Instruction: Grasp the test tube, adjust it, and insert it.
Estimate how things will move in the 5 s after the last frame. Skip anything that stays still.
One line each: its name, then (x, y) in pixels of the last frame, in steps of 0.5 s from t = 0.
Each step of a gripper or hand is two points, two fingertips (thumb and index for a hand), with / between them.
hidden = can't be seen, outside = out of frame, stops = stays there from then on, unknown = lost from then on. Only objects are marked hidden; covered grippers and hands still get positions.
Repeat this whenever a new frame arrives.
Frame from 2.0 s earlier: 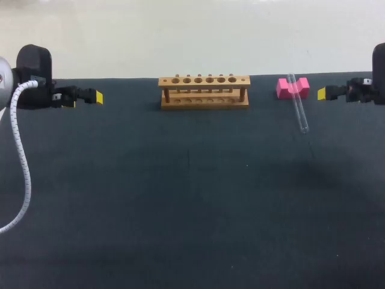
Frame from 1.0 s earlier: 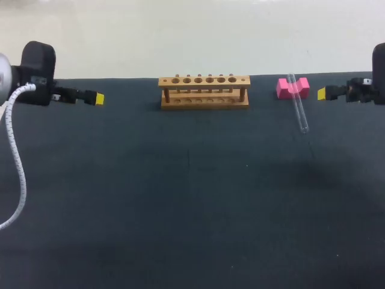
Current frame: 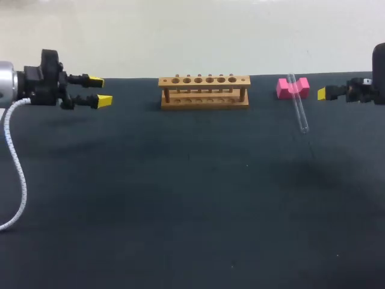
robot's left gripper: (102, 85)/(109, 102) (119, 84)/(126, 101) stops
robot's right gripper: (320, 98)/(347, 100) (320, 98)/(347, 100) (320, 98)/(347, 100) (320, 98)/(347, 100) (320, 97)/(347, 98) (308, 93)/(336, 91) (288, 94)/(317, 92) (277, 99)/(308, 96) (280, 103)/(311, 100) stops

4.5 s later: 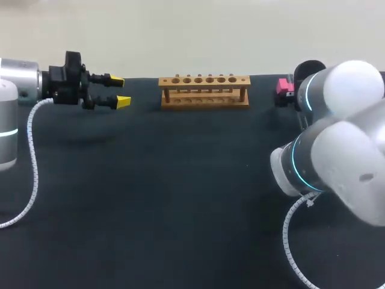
clear glass test tube: (298, 103) (298, 103) (298, 103) (298, 103) (299, 103) (298, 101) (294, 94) (282, 90) (257, 91) (234, 93) (228, 91)
robot's right gripper: (282, 102)/(314, 101) (281, 103)/(312, 101) (285, 103)/(311, 101) (292, 102)/(305, 100) (295, 103)/(302, 102) (294, 102)/(301, 101) (291, 95)/(298, 95) (276, 91)/(284, 92) (252, 92)/(260, 92) (228, 95)/(237, 95) (218, 98)/(226, 98)

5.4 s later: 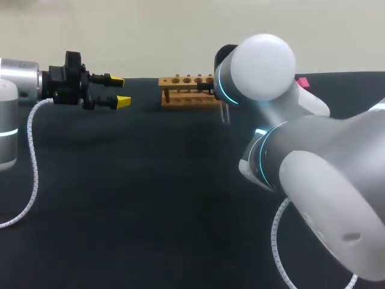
clear glass test tube: (223, 90) (220, 93) (219, 98) (219, 100) (219, 103) (220, 104) (221, 99) (226, 95) (235, 92) (242, 91) (247, 91)
robot's right gripper: (217, 92)/(225, 92) (215, 93)/(223, 94) (215, 97)/(222, 98) (214, 99)/(222, 100) (214, 101)/(221, 101) (215, 102)/(222, 103) (215, 97)/(223, 98) (222, 95)/(229, 97) (231, 92)/(239, 94) (240, 90)/(249, 91) (242, 89)/(251, 90)

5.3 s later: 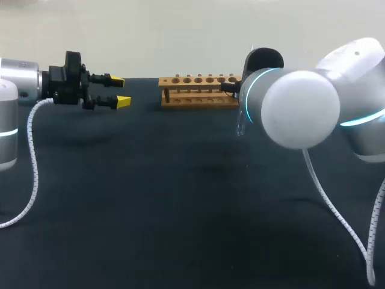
clear glass test tube: (247, 91) (247, 93) (247, 95) (247, 95) (247, 95) (244, 94) (231, 93) (222, 93) (218, 93) (214, 94) (213, 97)
human hand: outside (328, 66)/(298, 47) (292, 77)/(256, 52) (342, 77)/(309, 52) outside outside outside outside outside outside outside
robot's right gripper: (242, 89)/(251, 91) (242, 90)/(251, 91) (242, 90)/(251, 92) (242, 90)/(251, 92) (242, 90)/(251, 92) (241, 91)/(249, 92) (229, 90)/(238, 89) (216, 94)/(224, 94) (209, 95)/(217, 95) stops

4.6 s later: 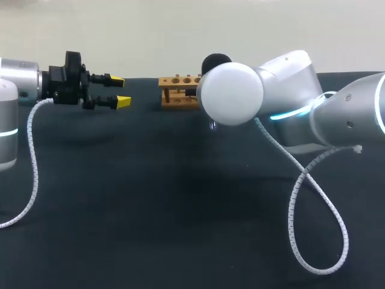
clear glass test tube: (213, 93) (213, 98) (212, 101) (212, 101) (213, 99) (216, 94) (222, 88) (226, 86) stops
human hand: outside outside outside outside outside outside outside outside (279, 63)/(242, 35) (270, 73)/(230, 44) (289, 73)/(252, 47)
robot's right gripper: (209, 93)/(216, 94) (208, 95)/(215, 95) (208, 100)/(216, 101) (208, 102)/(215, 103) (207, 99)/(215, 100) (211, 95)/(219, 97) (218, 85)/(226, 87) (223, 81)/(231, 83) stops

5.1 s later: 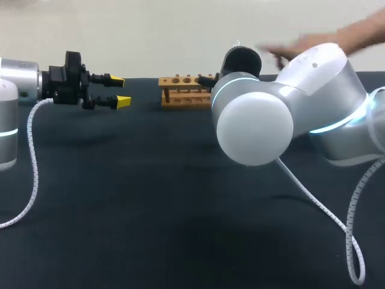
clear glass test tube: (227, 87) (224, 88) (221, 88) (220, 88) (218, 87) (216, 91) (216, 97) (218, 100) (216, 101) (214, 96) (211, 83)
robot's right gripper: (224, 81)/(232, 83) (221, 86)/(229, 87) (214, 89)/(222, 87) (216, 92)/(223, 91) (213, 92)/(221, 91) (212, 95)/(219, 95) (211, 100)/(219, 99) (213, 102)/(221, 102) (212, 103)/(220, 103) (210, 98)/(217, 99) (208, 81)/(216, 82)

